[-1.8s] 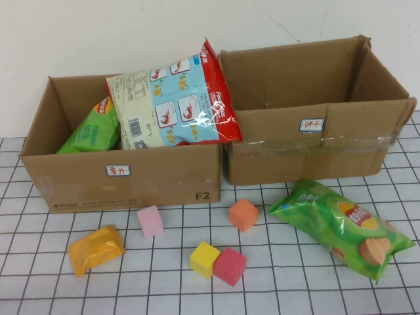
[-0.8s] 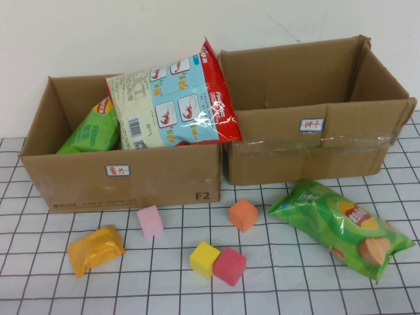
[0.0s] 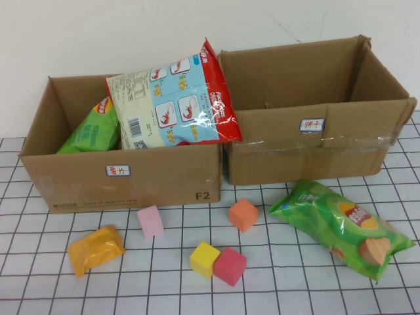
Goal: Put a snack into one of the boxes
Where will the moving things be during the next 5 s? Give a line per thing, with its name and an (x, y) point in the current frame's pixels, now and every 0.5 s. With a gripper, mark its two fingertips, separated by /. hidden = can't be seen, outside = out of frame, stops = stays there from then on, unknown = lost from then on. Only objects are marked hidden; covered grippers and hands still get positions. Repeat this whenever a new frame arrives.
small orange snack packet: (96, 250) (96, 250) (96, 250) (96, 250) (96, 250) (96, 250) (99, 247) (134, 241) (241, 150) (254, 63) hidden
robot's left gripper: outside outside outside outside (62, 269)/(63, 269) (67, 230)/(103, 246) (80, 249)/(111, 263) (120, 250)/(140, 252) (218, 164)/(236, 173) (242, 29)/(265, 30) (262, 41)/(291, 52)

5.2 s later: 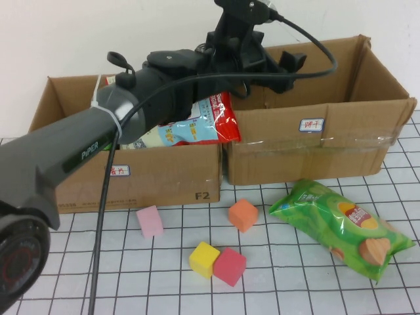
green Lay's chip bag: (341, 227) (341, 227) (342, 228) (343, 228) (342, 229) (340, 230) (333, 224) (289, 190) (235, 134) (182, 77) (128, 21)
blue and red prawn cracker bag: (174, 105) (174, 105) (167, 106) (161, 108) stops
robot's left gripper: (266, 39)/(303, 57) (297, 57)/(301, 60) (215, 118)/(215, 118) (186, 46)/(186, 46) (59, 48)/(59, 48) outside outside outside outside stops
robot's right gripper: outside outside outside (396, 258)/(414, 239) (347, 228)/(362, 202) (320, 243)/(333, 214) (319, 224)/(326, 212) (292, 186)/(296, 172) (262, 26)/(268, 9) outside (143, 11)/outside

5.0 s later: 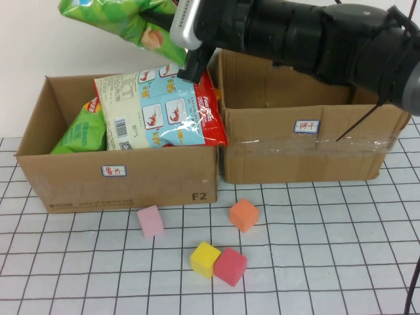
green Lay's chip bag: (128, 21) (126, 33) (125, 44) (123, 56) stops
robot's left gripper: outside outside outside outside outside outside (5, 259)/(5, 259) (0, 262)/(1, 262) outside outside outside
robot's right gripper: (143, 11)/outside (134, 20)/outside outside (182, 27)/(182, 27) (289, 206)/(289, 206) outside outside outside stops

